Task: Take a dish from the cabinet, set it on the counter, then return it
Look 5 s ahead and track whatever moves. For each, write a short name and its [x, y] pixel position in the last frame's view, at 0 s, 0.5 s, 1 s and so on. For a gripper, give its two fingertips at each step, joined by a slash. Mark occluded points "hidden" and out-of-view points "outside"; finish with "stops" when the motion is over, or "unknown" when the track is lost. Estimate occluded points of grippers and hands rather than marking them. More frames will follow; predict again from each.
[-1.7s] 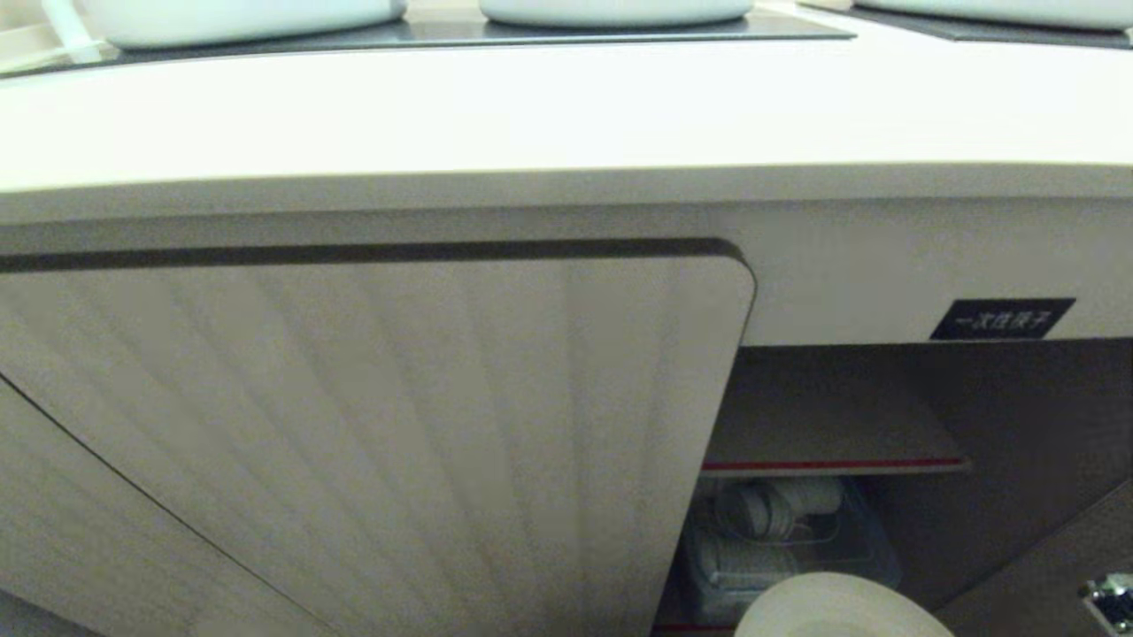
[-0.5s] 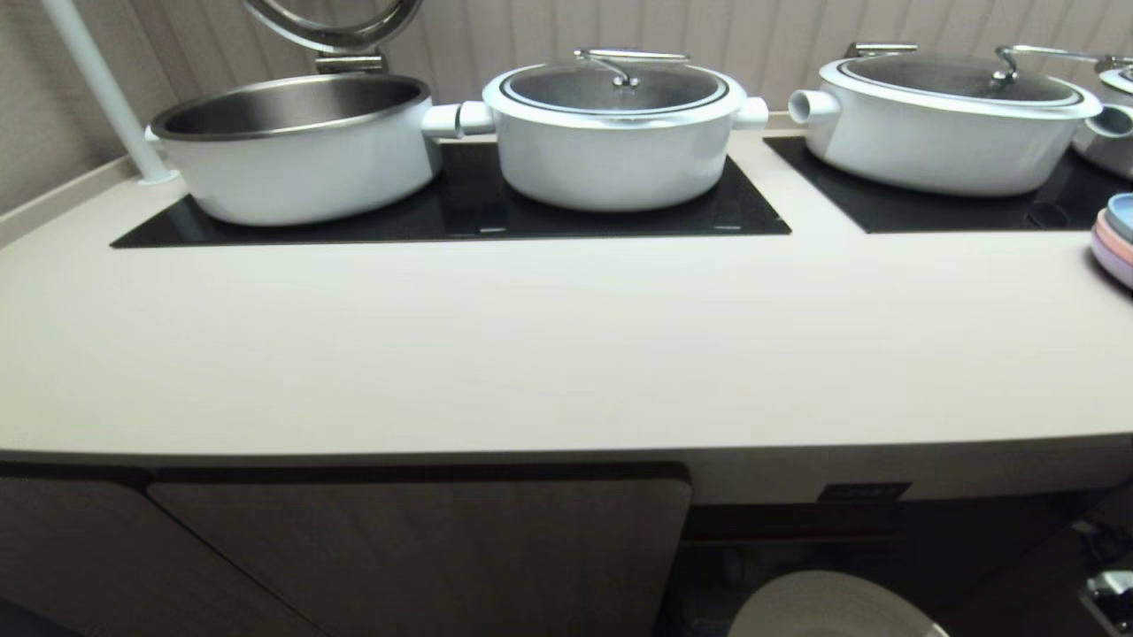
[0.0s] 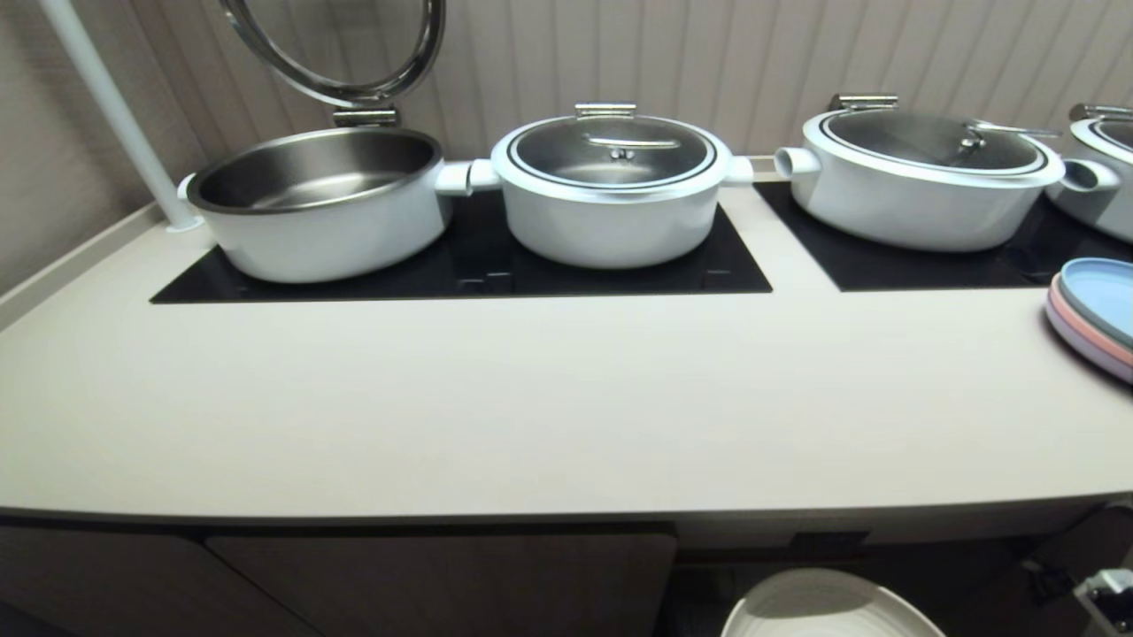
cream plate: [848, 635] [846, 635] [846, 635] [846, 635] [846, 635] [846, 635] [843, 635] [836, 635] [831, 635] [823, 627] [800, 587]
robot's right gripper: outside outside outside outside outside outside outside outside outside [936, 622]/[941, 622] [903, 578]/[908, 579]

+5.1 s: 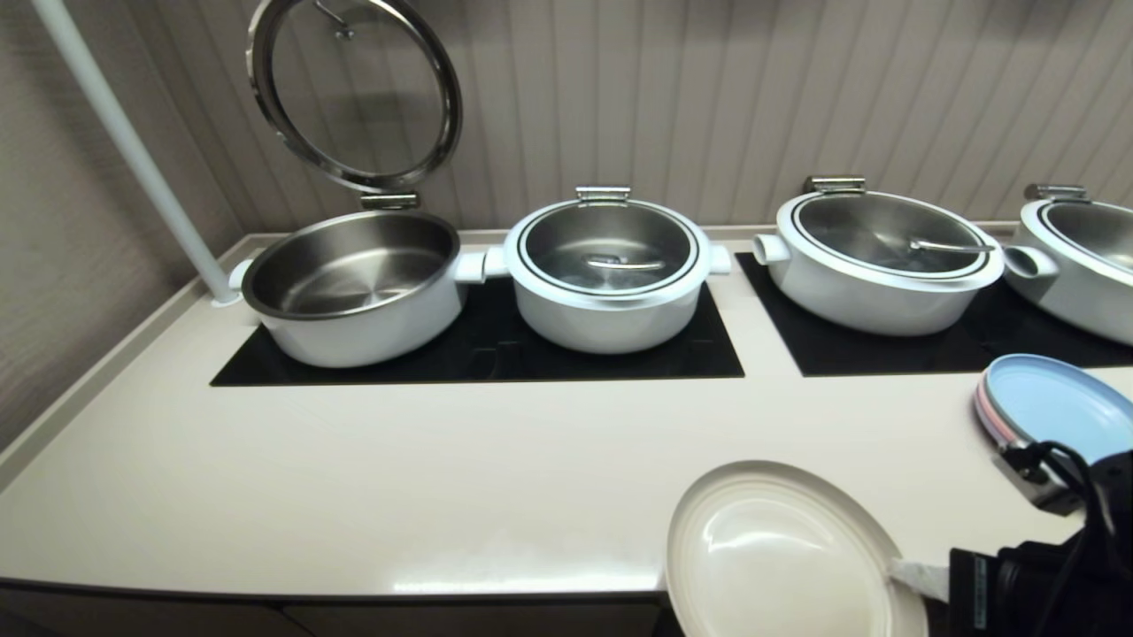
cream plate: [797, 582] [779, 539] [767, 498] [761, 461] [755, 446] [755, 450] stops
robot's right gripper: [897, 572]/[902, 573] [873, 527]/[878, 528] [852, 494]/[857, 496] [845, 465]/[850, 467] [835, 459]/[840, 461] [834, 463]/[839, 465] [836, 466]/[840, 468] [834, 464]/[838, 467] [831, 465]/[842, 470] [811, 453]/[862, 479] [809, 444]/[878, 475]

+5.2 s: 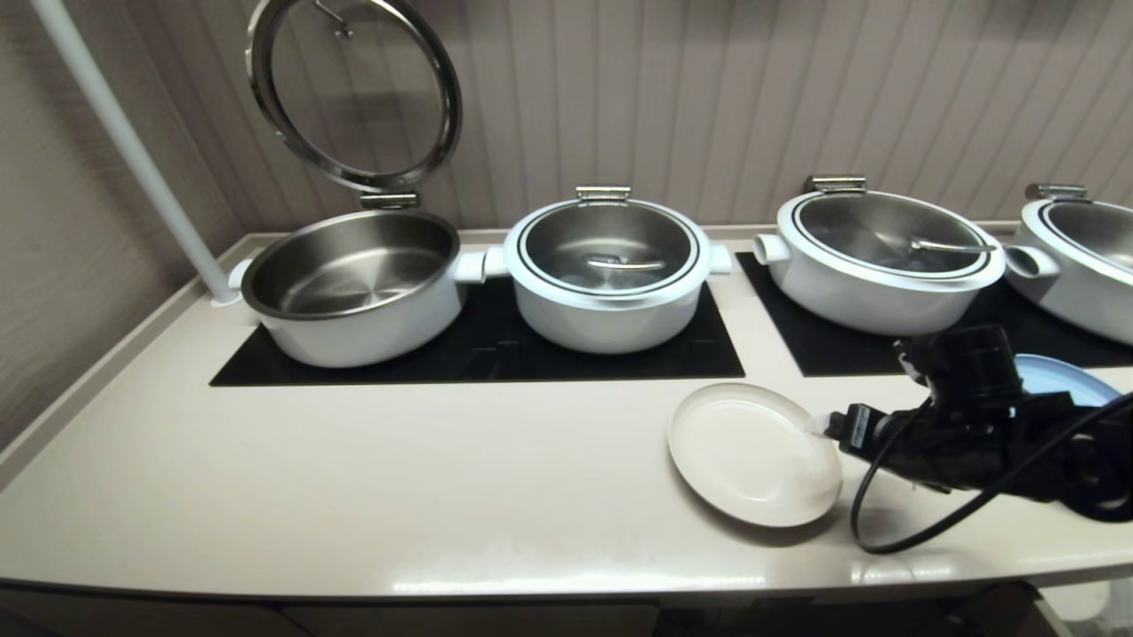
robot's right gripper: [809, 433]/[882, 461] [816, 421]/[896, 440] [839, 416]/[883, 424] [867, 421]/[870, 421] [875, 400]/[878, 400] [901, 402]/[904, 403] [941, 426]/[945, 426] [990, 495]/[994, 496] [1036, 531]/[1040, 531] [1078, 573]/[1083, 573] outside

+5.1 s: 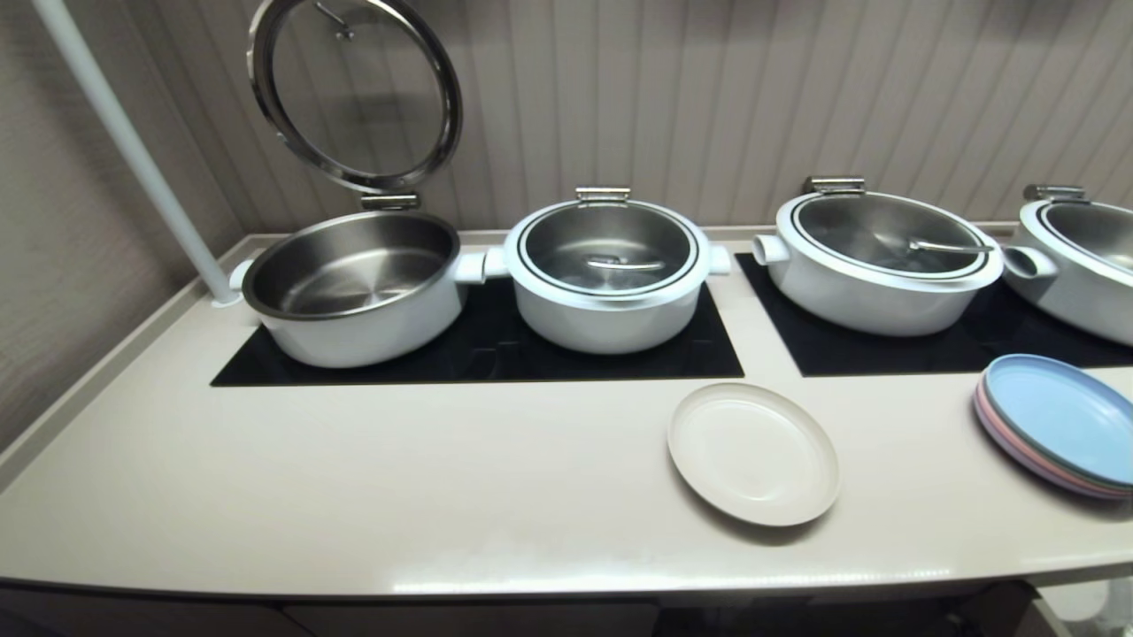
cream plate: [754, 455] [754, 455] [754, 455] [754, 455] [754, 455] [754, 455] [754, 455] [754, 455] [771, 455] [797, 454] [795, 453]

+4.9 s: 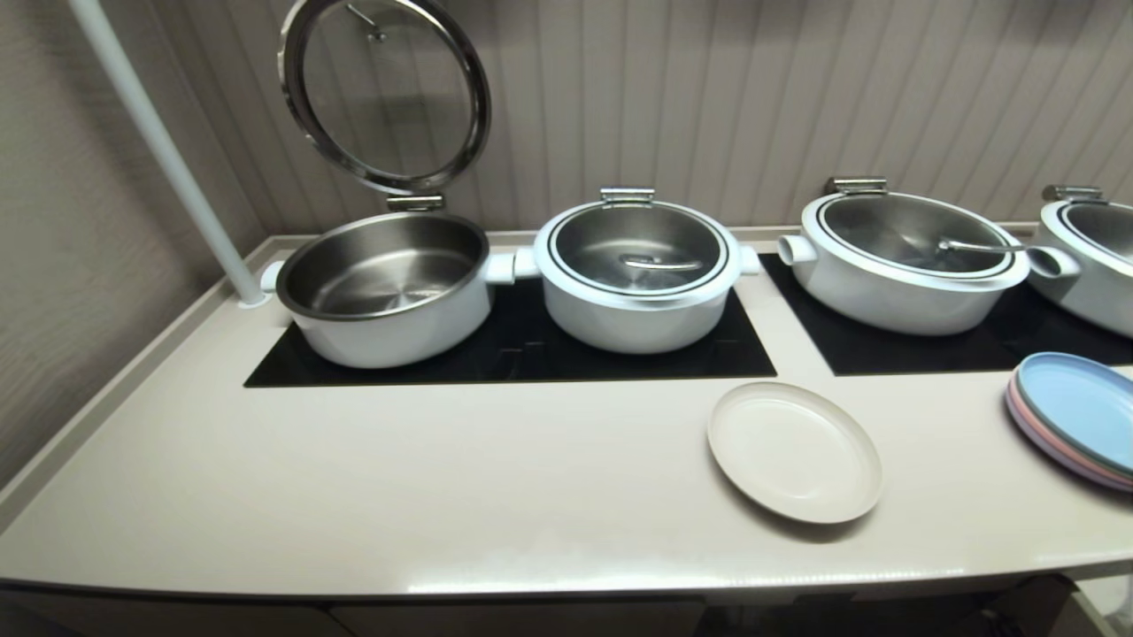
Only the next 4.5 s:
robot's right gripper: outside outside outside outside outside outside [1108, 397]/[1113, 397] [1030, 467]/[1034, 467] [982, 453]/[986, 453] [935, 448]/[938, 448]

